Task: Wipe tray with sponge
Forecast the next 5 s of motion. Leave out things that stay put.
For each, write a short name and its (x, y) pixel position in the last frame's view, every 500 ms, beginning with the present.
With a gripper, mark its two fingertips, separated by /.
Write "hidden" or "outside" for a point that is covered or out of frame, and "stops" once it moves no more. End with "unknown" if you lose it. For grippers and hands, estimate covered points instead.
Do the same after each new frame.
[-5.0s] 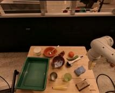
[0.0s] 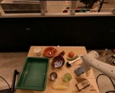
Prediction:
robot's right gripper: (88, 76)/(79, 65) (88, 75)/(79, 66) (87, 75)/(78, 66) (87, 75)/(77, 67) (88, 75)/(78, 68) (87, 75)/(77, 67) (87, 74)/(77, 66) (87, 74)/(77, 66) (85, 75)/(76, 66) (83, 74)/(77, 68) (81, 72)/(80, 71)

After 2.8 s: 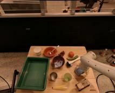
blue sponge: (80, 71) (80, 71) (80, 71) (80, 71) (80, 72) (79, 72) (78, 72) (76, 73) (75, 73) (73, 74) (72, 74)
robot's right gripper: (87, 74)/(77, 66) (87, 74)/(78, 66) (86, 75)/(77, 66) (84, 75)/(76, 67) (81, 73)/(79, 70) (80, 71)/(80, 71) (81, 71)/(80, 70) (81, 71)/(80, 71) (80, 71)/(79, 71) (78, 72)/(78, 71) (77, 72)/(76, 71)

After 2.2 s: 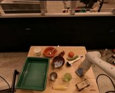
blue sponge: (80, 72) (79, 72) (77, 73) (76, 73) (74, 73) (73, 74) (71, 74) (69, 75) (68, 75) (66, 76) (65, 76)
robot's right gripper: (81, 72)/(80, 71) (81, 71)/(80, 71) (81, 71)/(80, 71) (80, 71)/(79, 71) (79, 72)/(79, 71) (78, 72)/(77, 71) (76, 72)/(75, 72) (74, 73)/(73, 72) (71, 74)/(70, 73) (68, 74)/(67, 73) (65, 74)/(64, 73)

